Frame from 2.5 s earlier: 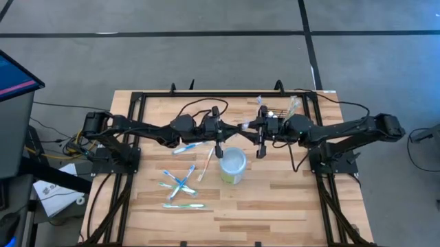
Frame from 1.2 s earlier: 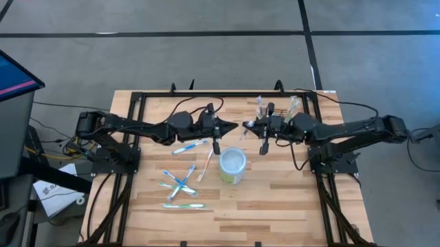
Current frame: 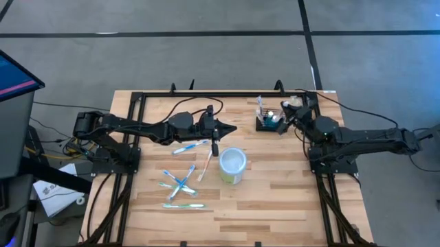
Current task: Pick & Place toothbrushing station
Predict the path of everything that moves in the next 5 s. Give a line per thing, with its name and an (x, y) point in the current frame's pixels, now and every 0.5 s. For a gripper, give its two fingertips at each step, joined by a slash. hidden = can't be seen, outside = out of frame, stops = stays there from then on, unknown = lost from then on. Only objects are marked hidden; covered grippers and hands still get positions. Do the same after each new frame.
purple and white toothbrush: (280, 113) (283, 110) (287, 107) (288, 106) (287, 106) (287, 109) stops
robot's right gripper: (281, 102)/(281, 102) (289, 96)/(289, 96) (292, 95)/(292, 95) (290, 96)/(290, 95) (288, 97)/(289, 96) (289, 102)/(289, 102) (289, 103)/(290, 103) (286, 104)/(289, 104) (285, 103)/(292, 101) stops

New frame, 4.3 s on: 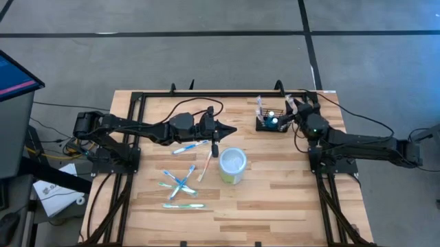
blue and white toothbrush: (190, 147) (190, 147) (190, 147) (190, 147) (190, 147) (190, 147) (190, 147) (191, 147) (192, 146) (195, 140) (203, 132)
robot's left gripper: (236, 129)/(236, 129) (235, 129)/(235, 129) (217, 133)/(217, 133) (198, 138)/(198, 138) (184, 139)/(186, 142) (181, 145)/(183, 148) (180, 147)/(182, 151) (180, 151)/(182, 154) (181, 152)/(182, 154) (185, 147)/(185, 147) (191, 136)/(191, 136)
robot's right gripper: (286, 101)/(292, 99) (286, 100)/(292, 98) (284, 106)/(289, 102) (277, 122)/(281, 117) (276, 134)/(278, 129) (273, 140)/(275, 134) stops

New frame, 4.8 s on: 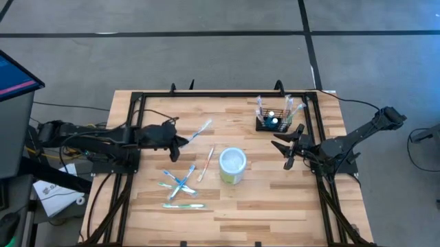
blue and white toothbrush: (197, 134) (211, 129) (224, 125) (235, 124) (245, 125) (247, 126) (247, 126) (250, 125) (263, 119) (277, 112) (285, 110)
robot's left gripper: (188, 141)/(188, 141) (195, 130)/(195, 130) (213, 131)/(213, 131) (232, 130)/(232, 131) (238, 131)/(238, 132) (238, 131)/(238, 131) (238, 130)/(238, 132) (237, 129)/(237, 131) stops
robot's right gripper: (272, 141)/(274, 135) (272, 138)/(274, 132) (267, 133)/(269, 127) (257, 130)/(258, 124) (249, 129)/(250, 122) (245, 129)/(246, 123) (245, 125)/(245, 125) (247, 125)/(247, 124) (264, 116)/(264, 116) (276, 109)/(276, 109) (287, 106)/(288, 106)

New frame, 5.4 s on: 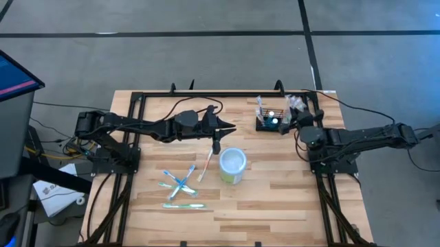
robot's right gripper: (291, 107)/(292, 107) (291, 109)/(291, 109) (291, 111)/(291, 110) (291, 112)/(292, 112) (289, 114)/(290, 114) (284, 116)/(289, 116) (281, 117)/(291, 115) (279, 116)/(287, 114) (285, 116)/(292, 115) (290, 117)/(298, 116) (284, 125)/(292, 122)

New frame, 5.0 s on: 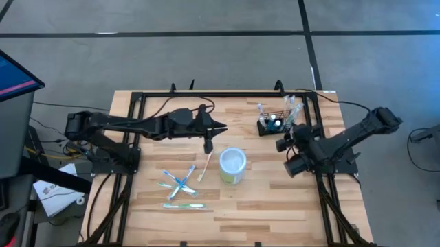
light blue toothbrush: (181, 183) (181, 183) (181, 183) (181, 183) (181, 183) (181, 183) (183, 180) (185, 176) (190, 162) (198, 146) (207, 134)
robot's left gripper: (226, 126)/(227, 128) (207, 137)/(207, 139) (193, 157)/(194, 159) (183, 171)/(184, 173) (181, 175)/(183, 178) (183, 177)/(185, 181) (184, 179)/(185, 180) (187, 174)/(187, 174) (190, 163)/(190, 163) (200, 144)/(200, 144) (205, 129)/(205, 129)
robot's right gripper: (284, 126)/(291, 123) (280, 138)/(286, 133) (279, 147)/(284, 142) (280, 147)/(284, 142) (279, 147)/(284, 142) (279, 148)/(283, 143) (279, 148)/(283, 143) (279, 148)/(283, 143) (279, 148)/(283, 143) (272, 142)/(277, 137) (267, 131)/(272, 127)

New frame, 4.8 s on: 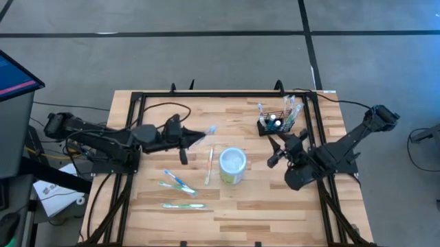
light blue toothbrush: (204, 137) (212, 130) (213, 129) (214, 128) (223, 128) (225, 128) (229, 126) (237, 120) (246, 107) (257, 101) (263, 101)
robot's left gripper: (204, 134)/(204, 134) (211, 127)/(211, 127) (213, 126)/(213, 126) (214, 127)/(214, 127) (221, 127)/(221, 127) (225, 126)/(225, 126) (223, 122)/(224, 123) (216, 123)/(217, 126) (210, 128)/(210, 131) stops
robot's right gripper: (268, 135)/(274, 130) (258, 128)/(263, 123) (235, 128)/(238, 122) (225, 130)/(226, 123) (224, 129)/(226, 121) (225, 125)/(225, 124) (226, 123)/(226, 123) (233, 117)/(234, 116) (244, 102)/(244, 102) (254, 95)/(255, 95) (263, 93)/(263, 93)

